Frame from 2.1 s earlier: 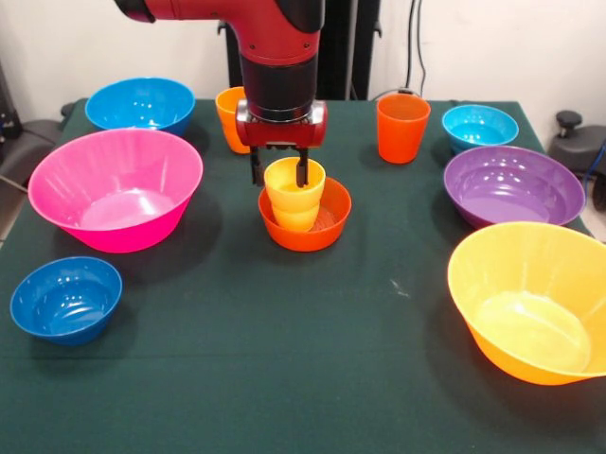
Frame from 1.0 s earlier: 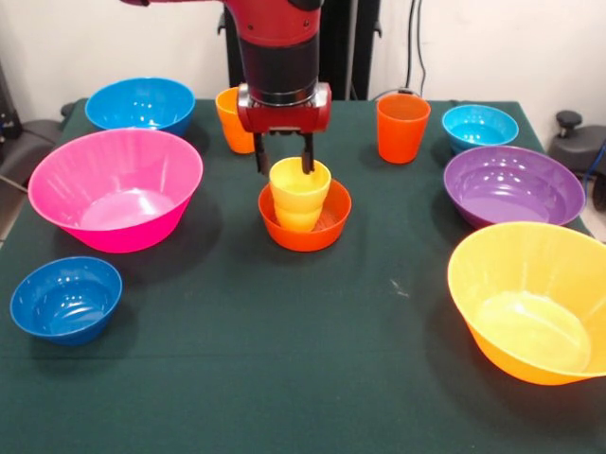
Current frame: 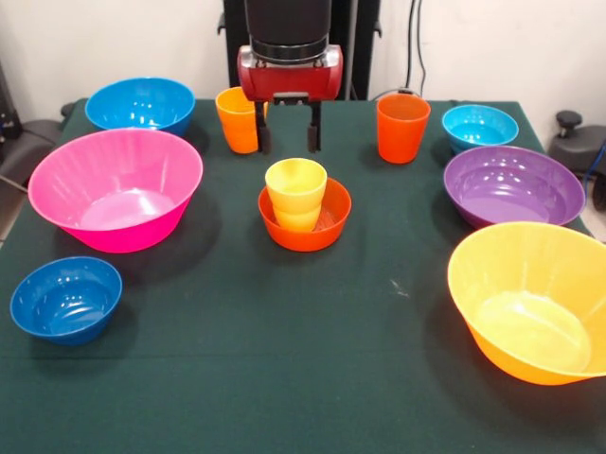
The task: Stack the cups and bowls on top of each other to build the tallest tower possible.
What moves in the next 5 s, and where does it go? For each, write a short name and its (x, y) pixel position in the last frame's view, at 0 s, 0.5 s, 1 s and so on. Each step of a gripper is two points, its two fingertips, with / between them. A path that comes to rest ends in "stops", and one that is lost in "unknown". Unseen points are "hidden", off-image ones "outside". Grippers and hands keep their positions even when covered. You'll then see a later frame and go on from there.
gripper: (310, 153)/(275, 153) (319, 150)/(283, 151) (326, 150)/(291, 151) (333, 149)/(298, 151) (338, 148)/(303, 150) (353, 145)/(317, 148) (369, 131)/(331, 135) (380, 151)/(335, 155) (384, 209)/(334, 215) (323, 220)/(273, 227) (208, 230)/(160, 233)

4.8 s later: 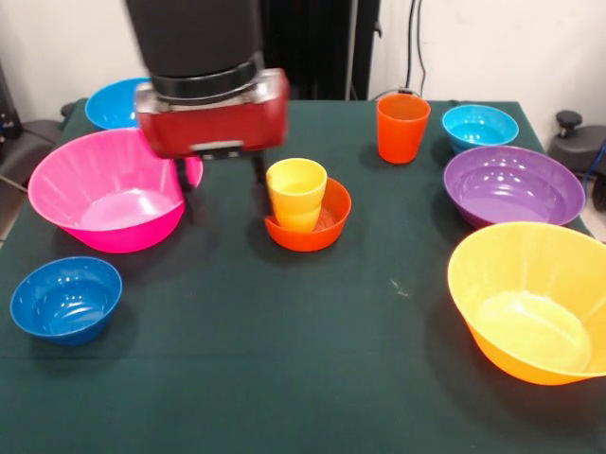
gripper: (247, 221)/(198, 225) (197, 246)/(151, 248) (220, 273)/(178, 277) (220, 278)/(179, 282) (189, 297)/(145, 300) (169, 313)/(124, 318) (158, 313)/(114, 318) (138, 310)/(95, 315) (122, 300)/(79, 304) (106, 273)/(67, 278) (123, 259)/(86, 265)

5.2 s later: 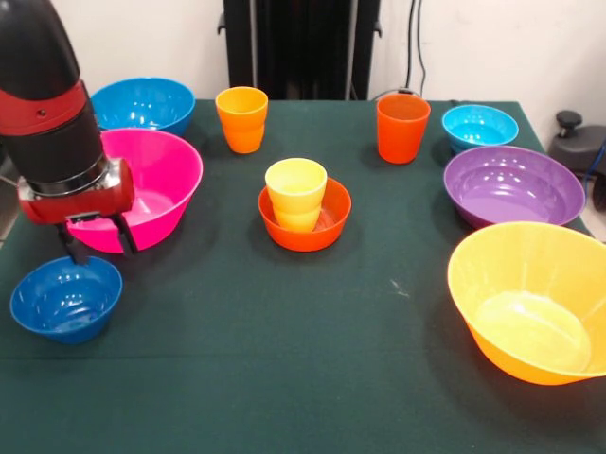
small dark blue bowl: (66, 299) (66, 288) (62, 291) (62, 293) (62, 293) (51, 295) (60, 259) (110, 191) (221, 142) (308, 154) (310, 171)
gripper: (127, 257)/(90, 263) (146, 252)/(111, 259) (128, 266)/(92, 273) (121, 271)/(84, 278) (129, 271)/(93, 279) (105, 283)/(102, 283) (109, 244)/(109, 244) (144, 165)/(144, 165) (286, 104)/(286, 104) (393, 130)/(393, 130) (367, 154)/(367, 154)

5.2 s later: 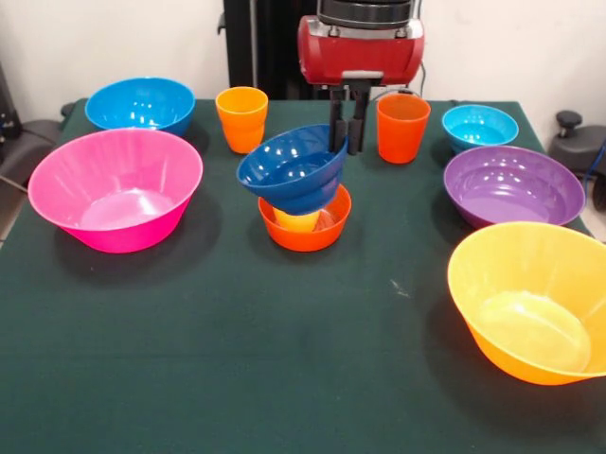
small dark blue bowl: (294, 170) (285, 166) (282, 159) (281, 150) (282, 140) (282, 131) (286, 131) (294, 145) (303, 147) (295, 145) (279, 144)
gripper: (350, 153)/(350, 153) (337, 150)/(337, 150) (333, 146)/(333, 146) (334, 135)/(334, 135) (331, 127)/(331, 127) (329, 120)/(329, 120) (332, 119)/(332, 119) (340, 132)/(340, 132) (352, 134)/(352, 134) (344, 132)/(344, 132) (324, 135)/(324, 135)

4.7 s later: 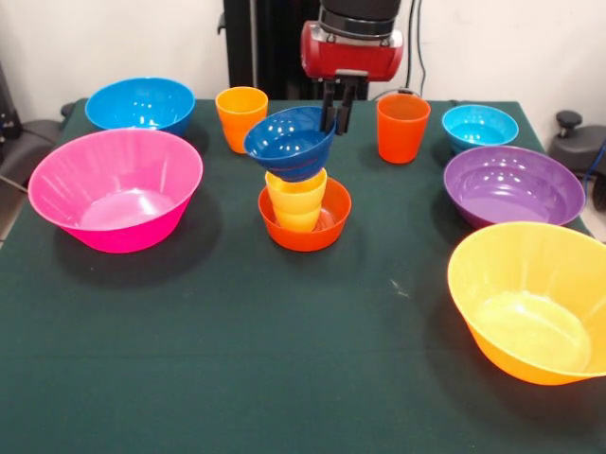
small dark blue bowl: (291, 144) (279, 147) (277, 154) (276, 157) (277, 156) (280, 156) (285, 157) (290, 157) (292, 156) (284, 153) (273, 150)
gripper: (336, 134)/(336, 134) (321, 139)/(321, 139) (322, 148)/(322, 148) (321, 148)/(321, 148) (323, 149)/(323, 149) (325, 149)/(325, 149) (330, 149)/(330, 149) (336, 148)/(336, 148) (338, 147)/(338, 147) (330, 145)/(330, 145) (318, 142)/(318, 142)

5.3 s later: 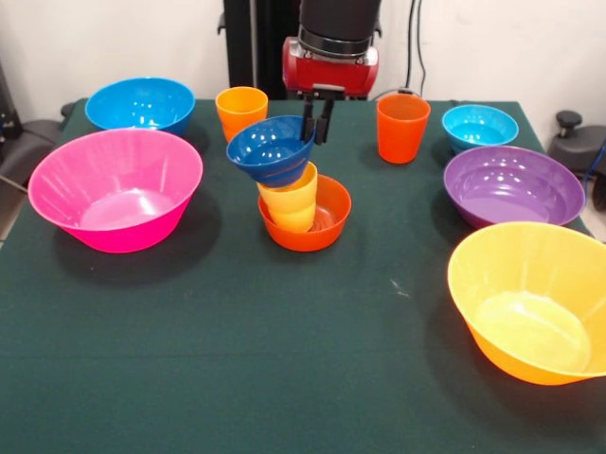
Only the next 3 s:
small dark blue bowl: (272, 150) (276, 151) (285, 151) (305, 151) (315, 152) (313, 154) (313, 157)
yellow cup: (289, 194) (287, 193) (290, 193) (303, 193) (314, 193) stops
gripper: (316, 143)/(316, 143) (320, 147)/(320, 147) (329, 147)/(329, 147) (351, 147)/(351, 147) (362, 145)/(362, 145) (353, 146)/(353, 146) (363, 154)/(338, 152)

